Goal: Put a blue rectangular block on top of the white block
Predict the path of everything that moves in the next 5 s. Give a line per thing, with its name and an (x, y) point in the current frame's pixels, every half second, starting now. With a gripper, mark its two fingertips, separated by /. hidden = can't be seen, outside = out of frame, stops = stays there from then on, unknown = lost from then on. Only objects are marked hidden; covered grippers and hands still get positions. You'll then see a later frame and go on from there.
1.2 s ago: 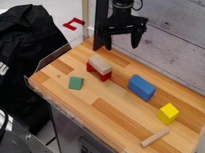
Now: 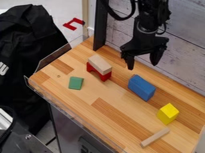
blue rectangular block: (142, 88) (142, 88) (142, 88) (141, 88) (138, 80) (126, 62) (110, 46) (106, 52) (103, 56) (101, 60) (101, 61)
black robot gripper: (131, 70)/(154, 65) (131, 81)/(152, 75) (131, 92)/(150, 84) (133, 93)/(149, 86) (132, 85)/(145, 79) (119, 67)/(133, 60) (103, 51)/(117, 43) (99, 58)/(113, 50) (96, 61)/(110, 54) (95, 65)/(109, 57) (93, 66)/(110, 56)

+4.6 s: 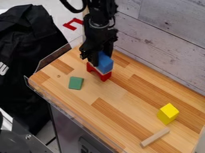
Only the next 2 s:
black robot gripper: (95, 66)/(109, 58) (93, 66)/(110, 56) (102, 52)/(123, 43) (117, 49)/(143, 45) (124, 48)/(150, 54)

